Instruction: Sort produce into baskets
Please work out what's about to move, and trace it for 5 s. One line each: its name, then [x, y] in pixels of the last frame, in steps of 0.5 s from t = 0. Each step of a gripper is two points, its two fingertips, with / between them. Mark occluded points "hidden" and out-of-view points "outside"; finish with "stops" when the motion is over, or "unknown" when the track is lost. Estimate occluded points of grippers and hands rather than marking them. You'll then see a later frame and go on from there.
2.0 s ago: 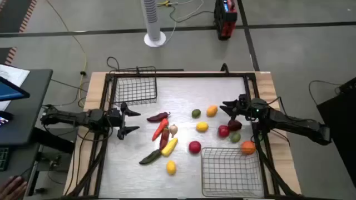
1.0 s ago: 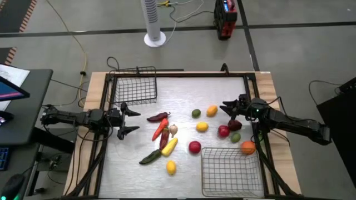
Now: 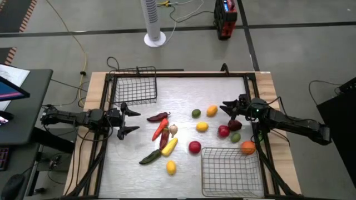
robot's left gripper: [141, 115]/[140, 127] [141, 116]/[140, 127] [140, 113]/[140, 120] [140, 112]/[140, 118] [138, 110]/[137, 121] [149, 115]/[150, 126] [153, 120]/[156, 131] [163, 116]/[165, 127] [156, 126]/[160, 137] [156, 129]/[159, 136] [158, 128]/[160, 133]
robot's right gripper: [220, 106]/[223, 103] [220, 106]/[223, 103] [220, 106]/[223, 103] [220, 106]/[223, 102] [221, 102]/[223, 97] [213, 107]/[215, 100] [204, 117]/[206, 107] [202, 124]/[203, 114] [204, 125]/[206, 115] stops

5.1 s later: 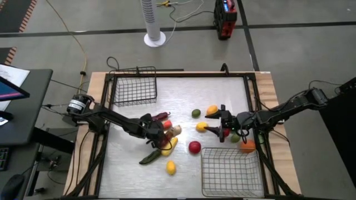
orange-red pepper: [161, 128] [146, 98] [133, 88] [129, 90] [126, 92] [123, 93] stops
red pepper with green cap: [166, 138] [165, 138] [165, 138] [165, 138] [165, 138] [164, 136] [157, 126] [150, 115] [136, 100] [132, 94] hidden
garlic bulb: [177, 130] [181, 138] stops
robot's left gripper: [158, 128]/[159, 130] [143, 100]/[145, 103] [126, 81]/[132, 85] [147, 105]/[151, 112] [160, 125]/[163, 131] [169, 128]/[173, 136] [167, 128]/[169, 134] [164, 117]/[166, 121] [139, 90]/[144, 93] [131, 84]/[137, 86] [141, 88]/[149, 93]
robot's right gripper: [204, 127]/[205, 117] [204, 127]/[205, 116] [204, 126]/[205, 116] [204, 127]/[205, 116] [204, 127]/[205, 116] [204, 127]/[205, 116] [204, 127]/[205, 116] [204, 128]/[205, 117] [203, 124]/[205, 111] [202, 120]/[203, 108] [202, 121]/[203, 109]

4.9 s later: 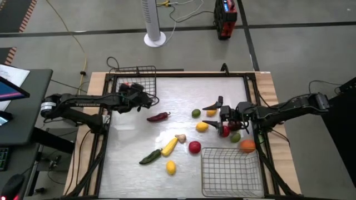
robot's left gripper: [138, 88]/[146, 93] [157, 104]/[163, 111] [156, 115]/[162, 122] [158, 115]/[163, 122] [160, 110]/[165, 118] [167, 111]/[172, 119] [167, 110]/[170, 119] [170, 107]/[172, 116] [170, 113]/[171, 118] [172, 116]/[172, 116] [169, 114]/[169, 116]
robot's right gripper: [202, 121]/[203, 109] [203, 125]/[202, 113] [204, 127]/[202, 115] stops

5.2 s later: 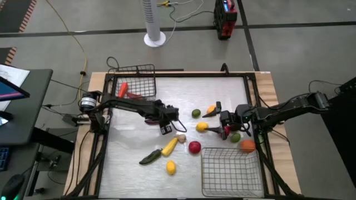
dark maroon chili pepper: [155, 120] [155, 120] [157, 119] [147, 106] [132, 88] stops
robot's left gripper: [165, 116]/[166, 120] [162, 113]/[165, 121] [163, 116]/[164, 120] [152, 86]/[156, 90] [130, 71]/[137, 76] [154, 105]/[159, 112] [157, 141]/[160, 149] [153, 152]/[158, 160] [153, 150]/[157, 158] [154, 151]/[158, 157] [152, 144]/[155, 148]
robot's right gripper: [204, 129]/[202, 117] [205, 132]/[203, 119] [204, 131]/[203, 118] [204, 130]/[203, 118] [204, 130]/[202, 117] [204, 130]/[202, 118] [201, 131]/[200, 119] [200, 133]/[198, 121] [202, 139]/[199, 127] stops

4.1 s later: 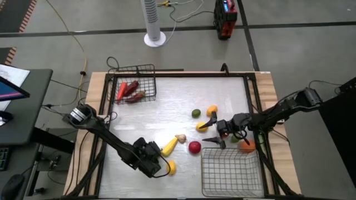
dark green lime: [196, 113] [196, 113] [196, 113] [196, 113] [196, 113] [196, 113] [196, 113] [196, 114] [200, 122] [209, 144] [214, 164]
robot's left gripper: [153, 150]/[158, 157] [155, 152]/[158, 157] [151, 136]/[154, 140] [129, 86]/[134, 89] [132, 72]/[142, 78] [158, 100]/[163, 108] [161, 104]/[166, 113] [161, 104]/[165, 114] [159, 104]/[162, 113] [153, 99]/[158, 108] [152, 99]/[157, 108]
robot's right gripper: [202, 140]/[199, 128] [202, 140]/[199, 128] [202, 140]/[199, 128] [202, 140]/[199, 128] [202, 141]/[199, 129] [197, 129]/[198, 117] [196, 118]/[197, 108] [196, 120]/[195, 111] [196, 120]/[195, 113] [213, 157]/[209, 149] [218, 162]/[216, 151]

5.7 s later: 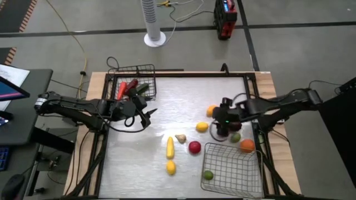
yellow-orange mango: [212, 111] [212, 111] [212, 115] [211, 121] [211, 127] [220, 152] [216, 168] [218, 172] [219, 176] stops
robot's right gripper: [213, 123]/[216, 112] [209, 115]/[210, 105] [210, 117]/[210, 107] [213, 116]/[213, 109] [208, 134]/[206, 124] [219, 157]/[218, 147] [217, 141]/[219, 130] [214, 145]/[215, 134] [206, 134]/[206, 123] [200, 131]/[200, 121] [205, 129]/[205, 122]

